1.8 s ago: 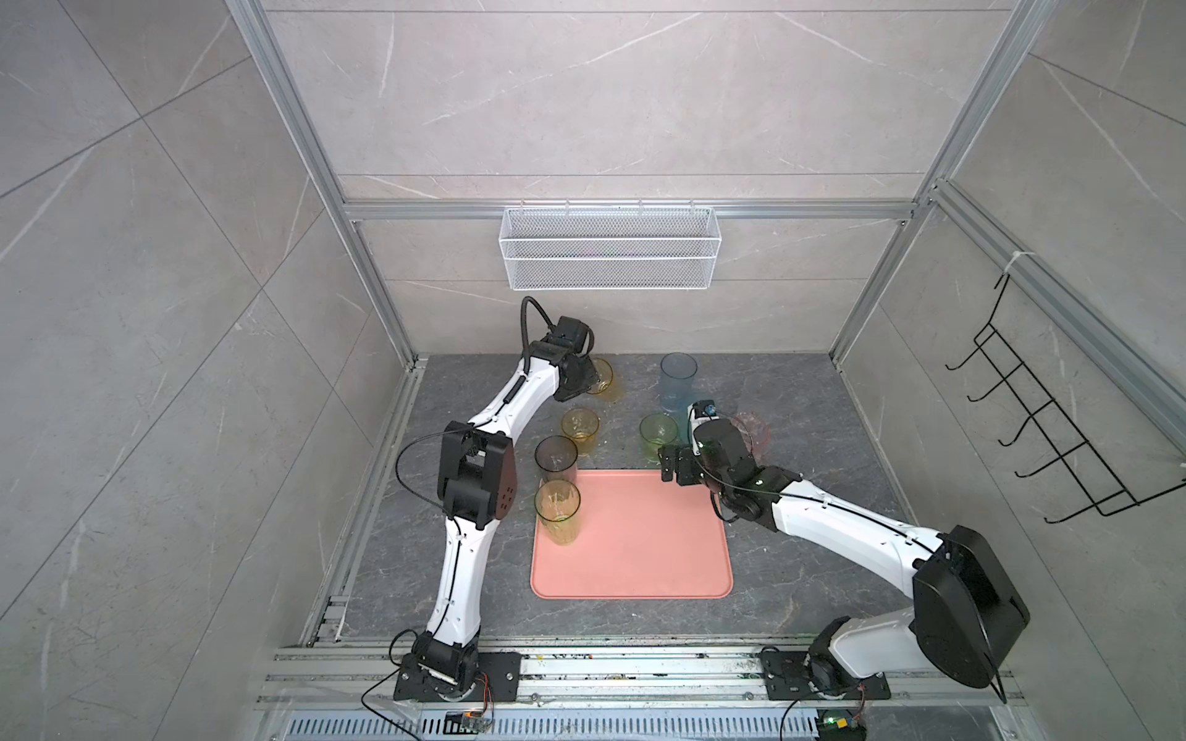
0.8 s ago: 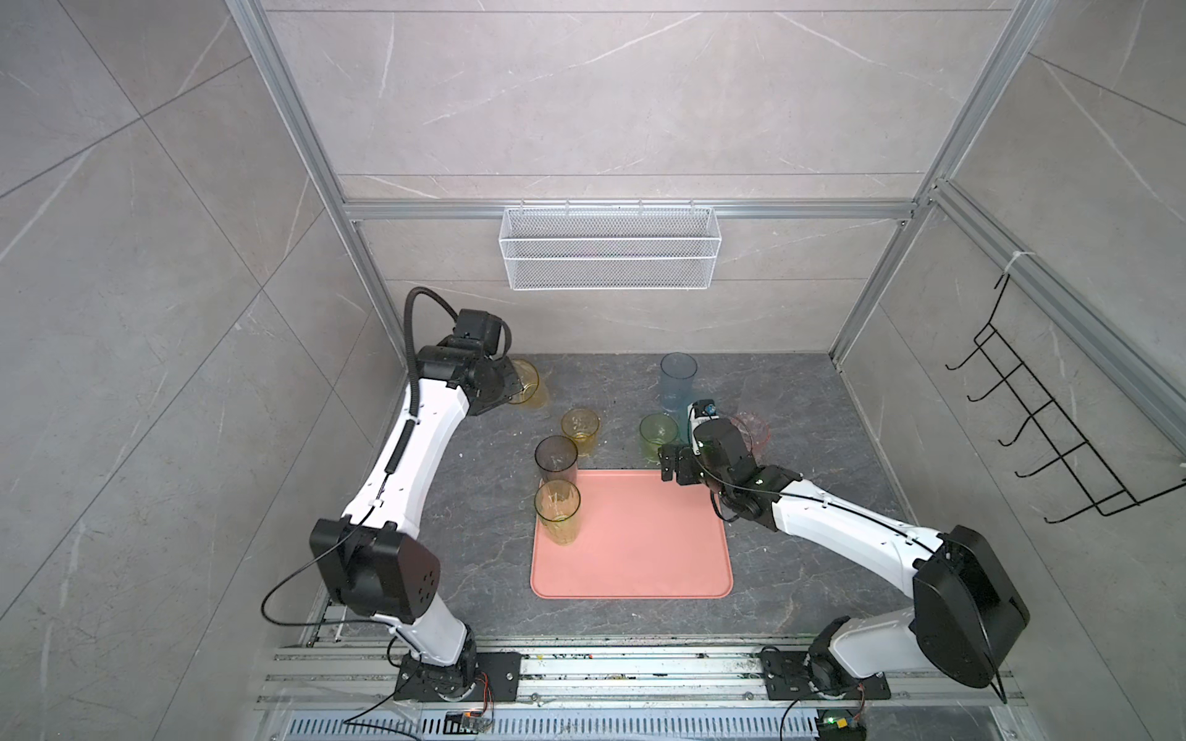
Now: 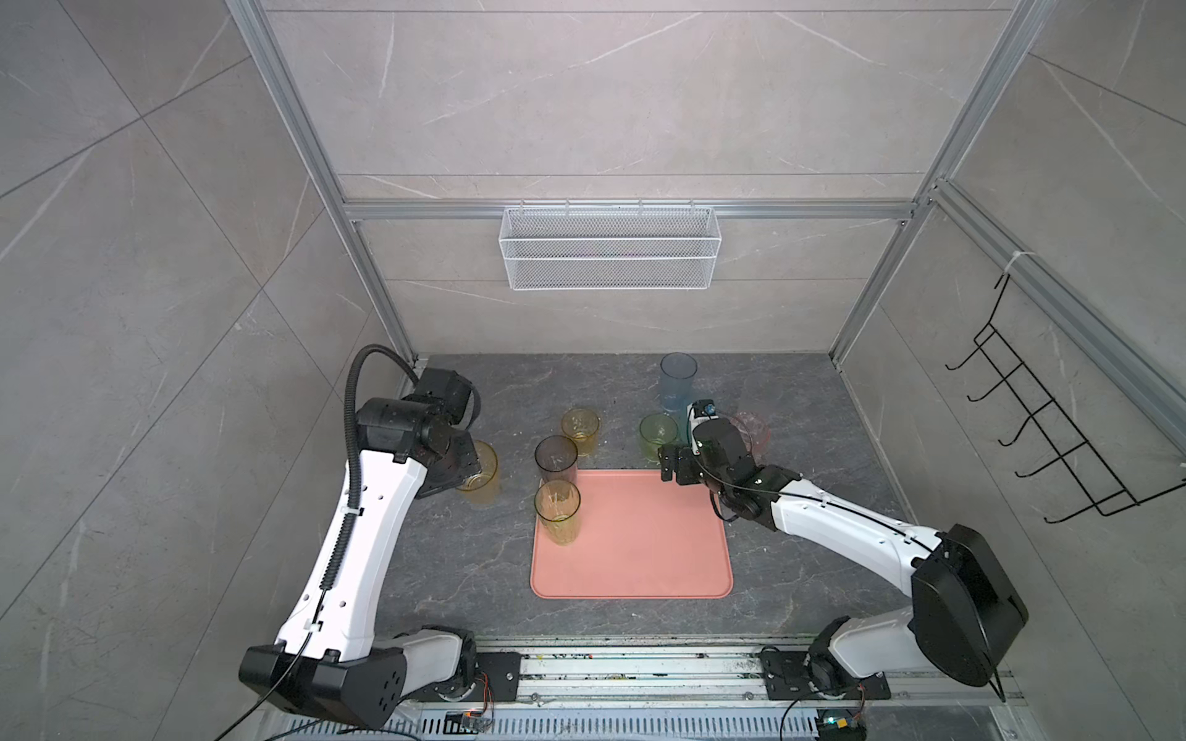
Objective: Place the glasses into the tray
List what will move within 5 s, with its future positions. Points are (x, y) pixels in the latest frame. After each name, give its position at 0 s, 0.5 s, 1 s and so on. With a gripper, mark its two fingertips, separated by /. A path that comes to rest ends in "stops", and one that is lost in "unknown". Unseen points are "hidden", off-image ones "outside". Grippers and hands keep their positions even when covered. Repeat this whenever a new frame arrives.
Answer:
tall amber glass: (476, 471) (480, 517) (510, 548) (543, 563) (560, 561) stops
robot's left gripper: (448, 479)/(451, 478) (451, 526)/(454, 525) (484, 548)/(487, 547) (518, 561)/(521, 560) (538, 557)/(540, 557) (537, 554)/(540, 554) (536, 554)/(539, 554) (525, 553)/(539, 554) (525, 537)/(543, 537) (496, 493)/(524, 488) (433, 480)/(488, 464)
robot's right gripper: (659, 452)/(702, 448) (659, 454)/(702, 450) (657, 455)/(700, 451) (657, 455)/(700, 450) (657, 455)/(700, 450) (657, 455)/(700, 451) (657, 455)/(700, 451) (656, 457)/(699, 453) (656, 458)/(699, 453) (661, 447)/(706, 441) (668, 420)/(717, 416)

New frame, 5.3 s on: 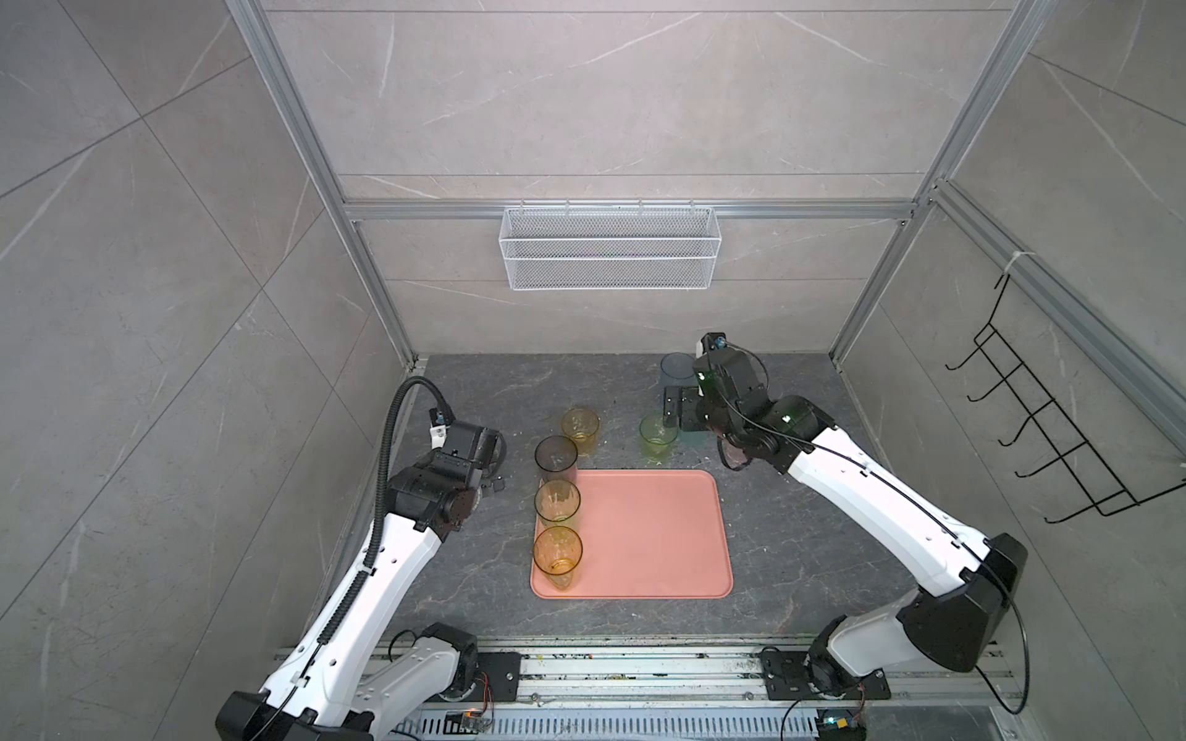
robot's left gripper: (427, 483)/(483, 466) (446, 488)/(501, 480) stops
robot's right gripper: (666, 398)/(717, 396) (677, 363)/(726, 367) (673, 357)/(716, 363) (670, 353)/(707, 361) (679, 362)/(710, 370) (687, 372)/(707, 378) (690, 373)/(704, 377) (693, 372)/(700, 374) (695, 369)/(698, 369) (692, 351)/(694, 352) (682, 345)/(685, 345)

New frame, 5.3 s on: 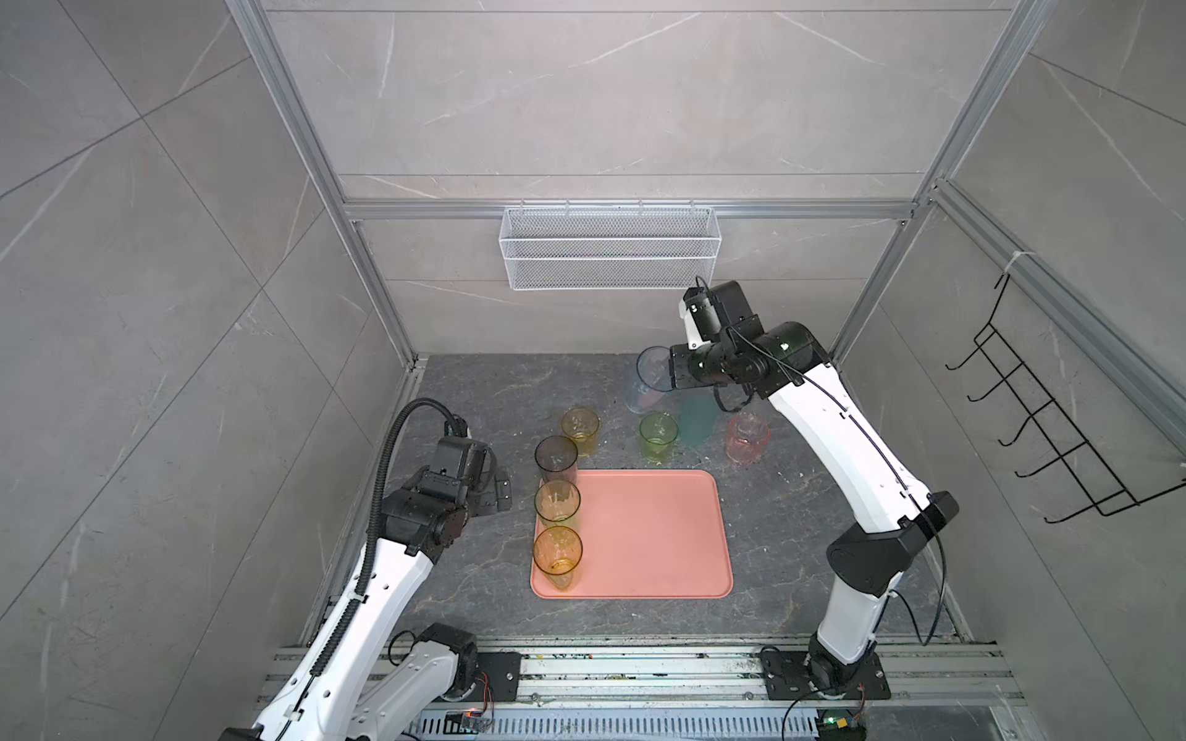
tall blue glass: (652, 380) (648, 426) (642, 461) (637, 469) stops
robot's right gripper: (677, 367)/(680, 367) (670, 420)/(672, 419) (663, 444)/(666, 444) (658, 453)/(660, 452) (657, 457)/(660, 457) (657, 457)/(659, 457) (656, 457)/(659, 456) (652, 458)/(659, 457) (645, 449)/(666, 445) (659, 415)/(686, 412) (682, 397)/(711, 398)

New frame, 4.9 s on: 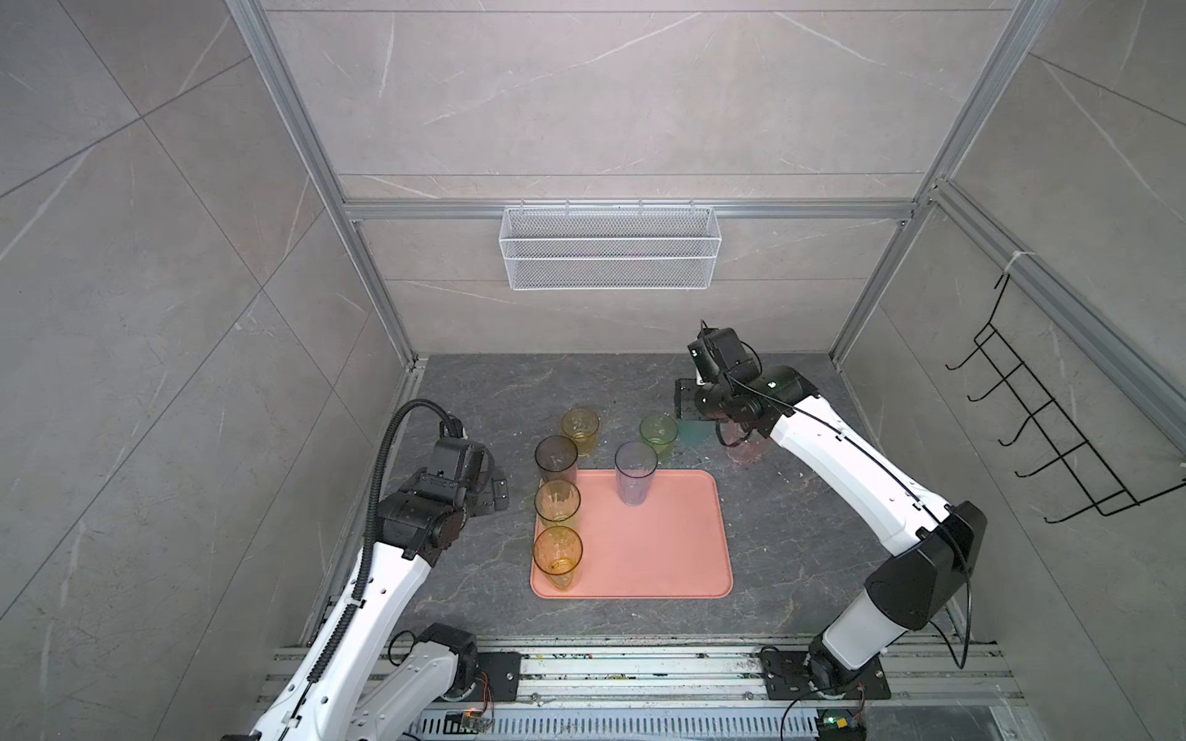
frosted teal glass: (695, 417) (695, 417) (695, 417) (695, 417) (695, 417) (695, 417) (695, 417) (693, 415) (697, 408) (713, 410) (710, 452)
robot's right gripper: (676, 399)/(705, 399) (694, 395)/(724, 401) (697, 398)/(725, 406) (701, 406)/(726, 415) (703, 414)/(719, 420) (704, 415)/(716, 420) (706, 416)/(713, 419) (709, 416)/(711, 416) (720, 402)/(722, 403) (740, 405)/(742, 405) (737, 448)/(739, 448)

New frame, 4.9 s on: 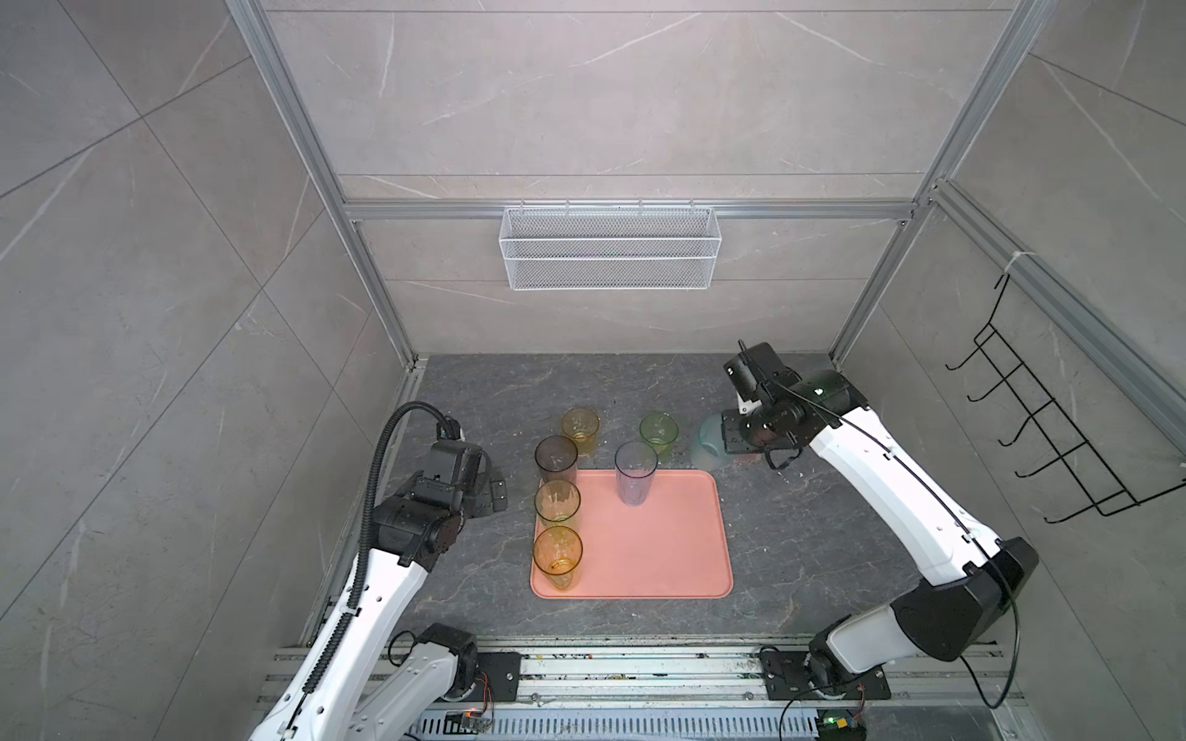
frosted teal glass: (713, 441) (697, 495) (660, 513) (646, 516) (638, 517) stops
robot's right gripper: (739, 438)/(741, 438) (718, 489)/(720, 489) (680, 508)/(681, 508) (664, 513)/(666, 513) (657, 513)/(659, 512) (652, 513)/(654, 512) (647, 511)/(656, 509) (647, 491)/(669, 486) (690, 425)/(721, 427) (744, 392)/(780, 406) (770, 394)/(800, 414)

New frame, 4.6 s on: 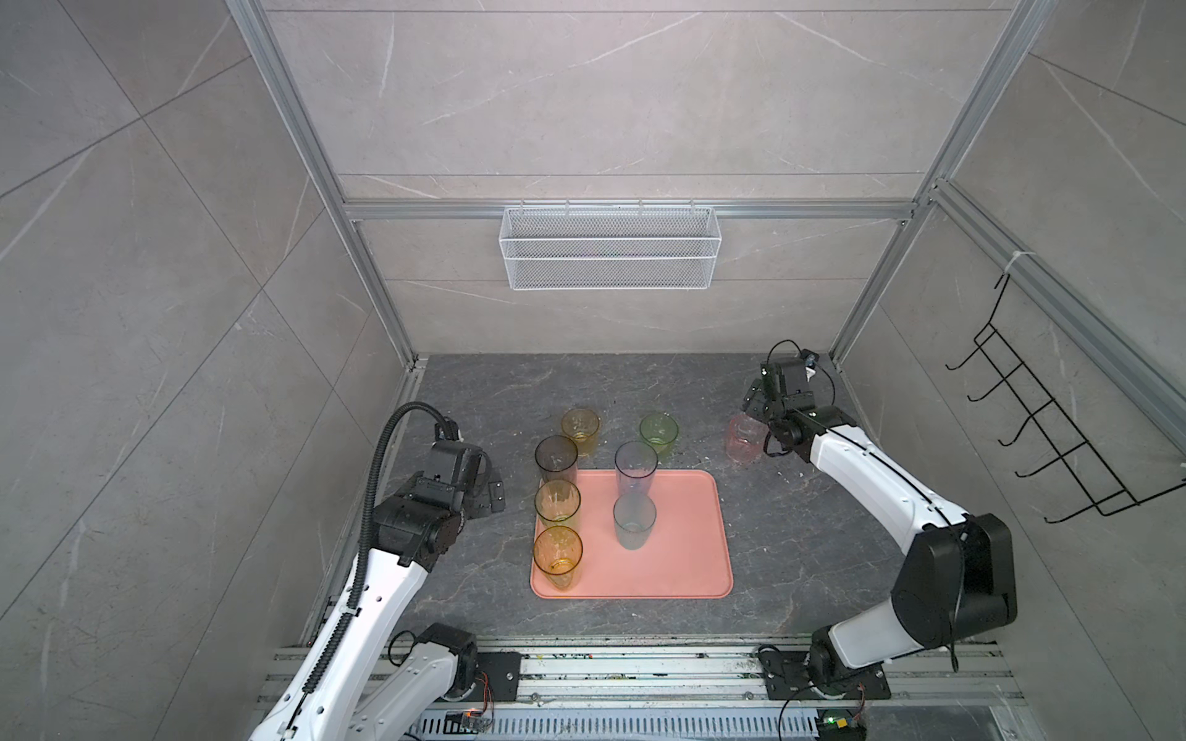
tall clear glass: (754, 400) (754, 400) (754, 400) (754, 400) (753, 399) (753, 397) (751, 393) (744, 387) (737, 382) (736, 392) (736, 427)
robot's right gripper: (755, 393)/(790, 409) (772, 393)/(801, 413) (770, 384)/(792, 403) (770, 391)/(784, 403) (773, 391)/(782, 399) (774, 392)/(779, 397) (773, 395)/(776, 398) (768, 393)/(769, 394) (757, 388)/(759, 389) (767, 393)/(769, 394) (755, 427)/(758, 427)

